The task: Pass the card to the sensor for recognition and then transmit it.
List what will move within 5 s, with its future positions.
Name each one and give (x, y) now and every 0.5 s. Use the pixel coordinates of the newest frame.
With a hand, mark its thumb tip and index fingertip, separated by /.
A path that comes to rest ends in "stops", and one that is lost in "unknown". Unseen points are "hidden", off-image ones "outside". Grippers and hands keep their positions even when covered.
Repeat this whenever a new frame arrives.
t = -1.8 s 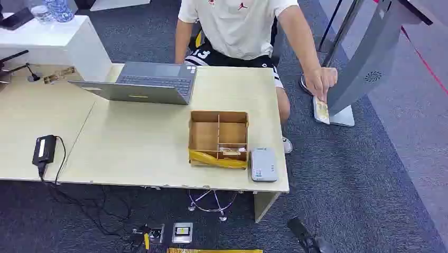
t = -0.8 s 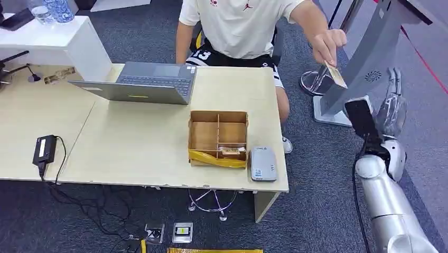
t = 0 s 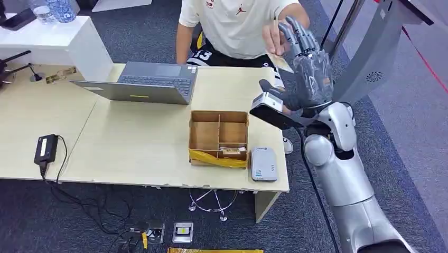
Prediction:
gold printed card: (280, 62) (241, 96) (244, 96) (247, 95) (253, 98) (270, 112) hidden hidden hidden hidden hidden
yellow printed card: hidden hidden hidden hidden hidden hidden hidden hidden hidden (280, 94) (242, 75)
robot hand: (262, 82)/(281, 24) (235, 107)/(244, 52) (239, 104)/(243, 67) (242, 101)/(243, 82) (248, 102)/(246, 97) (263, 115)/(261, 111) (264, 129)/(263, 125) (262, 143)/(260, 139) (260, 155)/(258, 152) (259, 163)/(257, 160) (260, 164)/(258, 160)
human hand on the right: (271, 51)/(279, 54) (234, 83)/(242, 87) (236, 84)/(243, 87) (237, 85)/(244, 87) (249, 92)/(255, 95) (300, 127)/(305, 132) outside outside outside (275, 93)/(283, 95) (239, 71)/(246, 78)
human hand on the left: outside outside outside outside outside outside outside outside (274, 69)/(275, 82) (256, 63)/(258, 74) (189, 63)/(186, 68)

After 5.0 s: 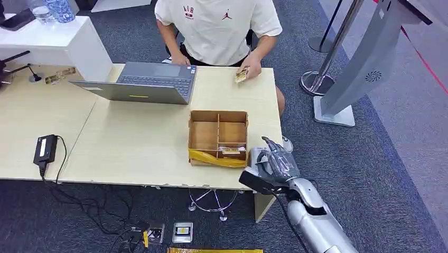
gold printed card: hidden hidden hidden hidden (281, 56) (272, 94) (264, 108) (259, 112) (253, 108) (245, 103) (235, 98)
yellow printed card: (242, 75) (227, 87) stops
robot hand: (260, 164)/(258, 160) (270, 131)/(270, 127) (270, 94)/(268, 90) (269, 57)/(266, 53) (285, 57)/(283, 51) (322, 59)/(334, 34) (350, 113)/(377, 87) (368, 154)/(405, 132) (363, 130)/(405, 103) (327, 118)/(362, 82) (254, 150)/(267, 106)
human hand on the right: (239, 71)/(246, 78) (247, 64)/(250, 72) (255, 59)/(260, 63) (263, 54)/(270, 54) (275, 60)/(281, 61) (264, 93)/(272, 92) (260, 105)/(268, 104) (260, 107)/(267, 109) (255, 105)/(260, 108) (246, 103)/(250, 106) (238, 99)/(242, 104)

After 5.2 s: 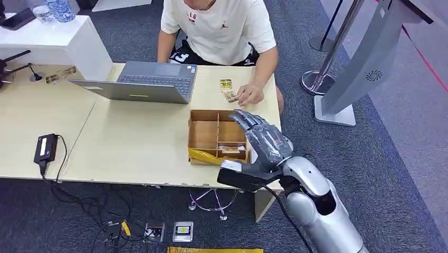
robot hand: (225, 163)/(230, 115) (229, 171)/(223, 131) (226, 175)/(221, 137) (225, 172)/(224, 135) (226, 158)/(221, 143) (226, 158)/(224, 141) (227, 154)/(224, 143) (228, 150)/(225, 145) (252, 90)/(250, 83) (283, 15)/(281, 6) (292, 43)/(296, 26)
human hand on the right: (235, 98)/(239, 103) (233, 99)/(237, 105) (235, 100)/(237, 106) (235, 100)/(237, 106) (235, 100)/(237, 106) (236, 100)/(237, 106) (238, 100)/(239, 106) (240, 99)/(240, 106) (245, 78)/(248, 79) (251, 50)/(259, 46) (273, 56)/(281, 50)

